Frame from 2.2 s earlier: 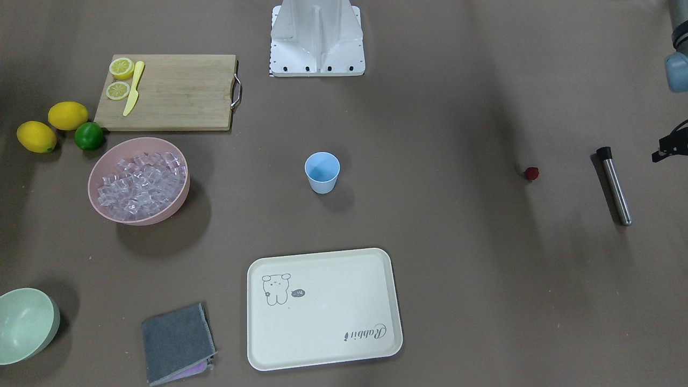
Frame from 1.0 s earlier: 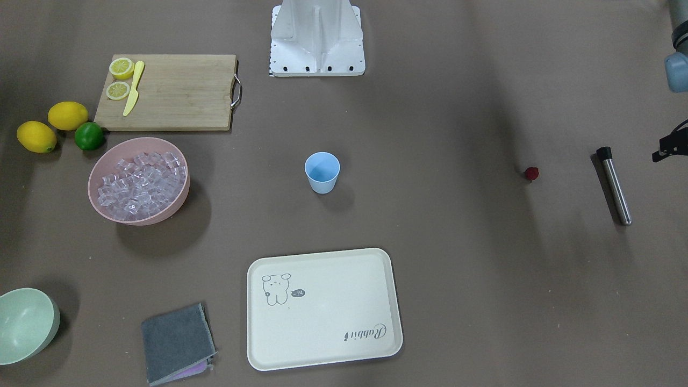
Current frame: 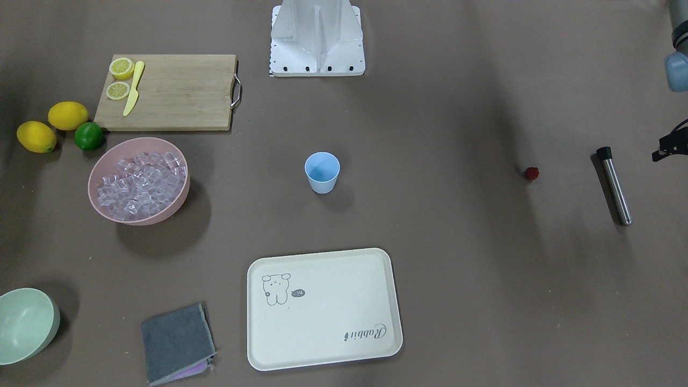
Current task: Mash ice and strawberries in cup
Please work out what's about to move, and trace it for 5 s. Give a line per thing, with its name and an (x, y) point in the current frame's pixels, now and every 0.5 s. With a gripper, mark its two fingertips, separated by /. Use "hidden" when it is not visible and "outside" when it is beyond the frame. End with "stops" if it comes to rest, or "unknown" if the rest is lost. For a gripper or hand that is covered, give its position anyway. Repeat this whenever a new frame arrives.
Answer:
robot's right gripper: outside outside (29, 146)/outside (94, 142)/(51, 165) (137, 145)/(98, 171) (149, 153)/(113, 180) (151, 165)/(116, 191) (154, 166)/(121, 193) (157, 167)/(124, 195) (161, 173)/(131, 202) (164, 172)/(133, 203)

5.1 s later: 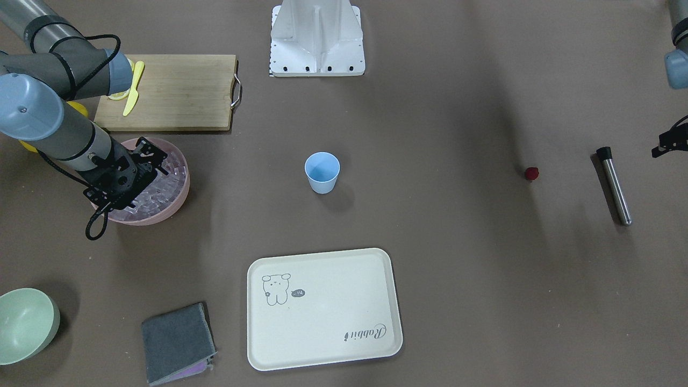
clear ice cube: (167, 175) (167, 175) (167, 175) (167, 175) (167, 175) (167, 175) (166, 175) (165, 176) (167, 177) (225, 172) (279, 167)
robot's right gripper: (165, 173)/(134, 203) (167, 173)/(141, 200) (166, 174)/(144, 198) (170, 171)/(150, 193) (169, 170)/(150, 191) (169, 171)/(152, 190) (167, 173)/(154, 188) (166, 176)/(157, 185) (170, 172)/(161, 182) (218, 164)/(209, 174) (287, 164)/(278, 174)

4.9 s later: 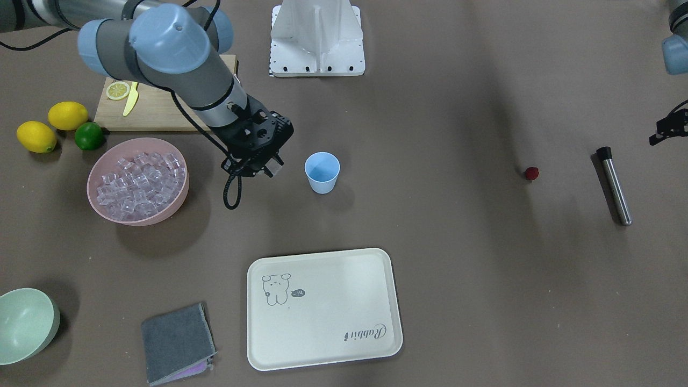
clear ice cube: (275, 168) (308, 165) (321, 168) (321, 173) stops
robot's right gripper: (279, 164)/(270, 174) (320, 163)/(311, 172) (327, 157)/(318, 166) (328, 158)/(316, 169) (335, 151)/(305, 177) (290, 170)/(256, 195) (209, 194)/(172, 220) (156, 195)/(114, 217) (149, 190)/(104, 206) (162, 185)/(119, 200) (160, 186)/(123, 200)

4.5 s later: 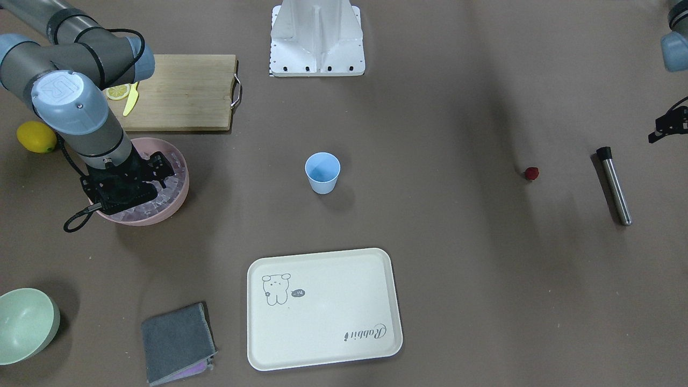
clear ice cube: hidden hidden hidden hidden hidden hidden (144, 196) (168, 188) (203, 177) (248, 167) (296, 158)
robot's right gripper: (162, 185)/(120, 200) (159, 186)/(123, 200) (152, 190)/(125, 200) (147, 190)/(126, 198) (156, 188)/(138, 195) (154, 189)/(139, 195) (152, 189)/(140, 194) (160, 183)/(148, 189) (204, 172)/(192, 179) (258, 156)/(247, 162) (302, 152)/(291, 159)

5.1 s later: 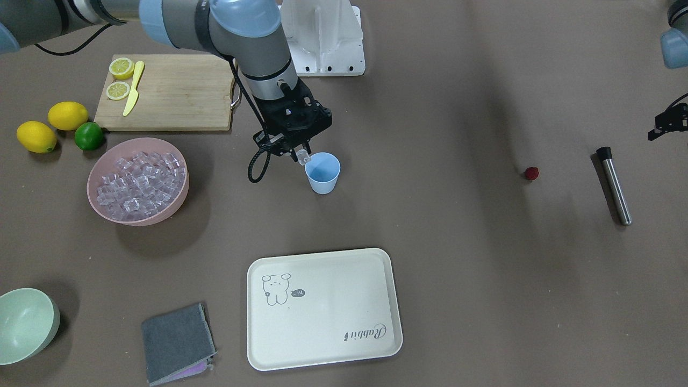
clear ice cube: (303, 157) (311, 162) (318, 166) (323, 171) stops
robot's right gripper: (307, 152)/(296, 159) (319, 156)/(308, 162) (330, 161)/(319, 167) (328, 163)/(316, 170) (307, 165)/(291, 174) (234, 175)/(214, 184) (177, 177)/(156, 183) (156, 173)/(130, 177) (160, 168)/(129, 172) (162, 163)/(135, 167) (163, 162)/(143, 165)

